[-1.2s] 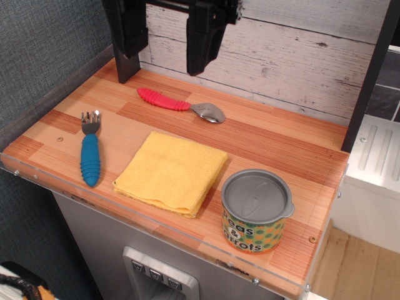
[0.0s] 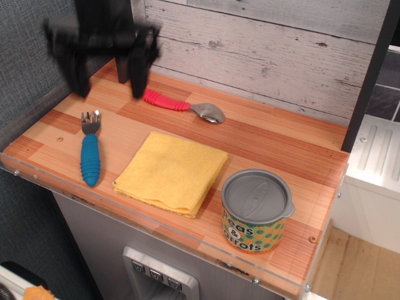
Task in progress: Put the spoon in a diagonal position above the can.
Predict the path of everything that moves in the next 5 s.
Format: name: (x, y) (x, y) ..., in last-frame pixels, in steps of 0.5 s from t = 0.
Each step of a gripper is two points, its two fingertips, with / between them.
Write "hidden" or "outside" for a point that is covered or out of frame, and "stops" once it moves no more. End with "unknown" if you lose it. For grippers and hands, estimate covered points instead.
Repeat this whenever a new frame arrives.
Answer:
fork with blue handle: (91, 149) (91, 149) (91, 149) (90, 149) (87, 147) (88, 137) (132, 107) (205, 96) (251, 102) (261, 125) (264, 141)
black robot gripper: (82, 96)/(138, 97) (69, 130)/(120, 123) (69, 151)/(117, 141) (73, 162)/(111, 153) (74, 163)/(102, 156) (77, 152)/(103, 147) (122, 121)/(148, 117) (195, 110)/(222, 102) (240, 117)/(267, 107) (250, 137)/(276, 128) (252, 154)/(279, 147)

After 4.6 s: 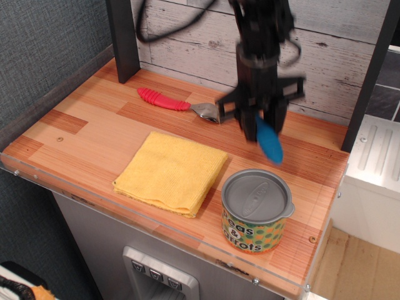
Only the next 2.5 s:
fork with blue handle: (263, 130) (264, 144) stops
black robot gripper: (251, 141)/(277, 133) (253, 157)/(279, 150) (244, 150)/(282, 142) (229, 121)/(276, 116) (169, 100)/(221, 95) (112, 86)/(169, 81)

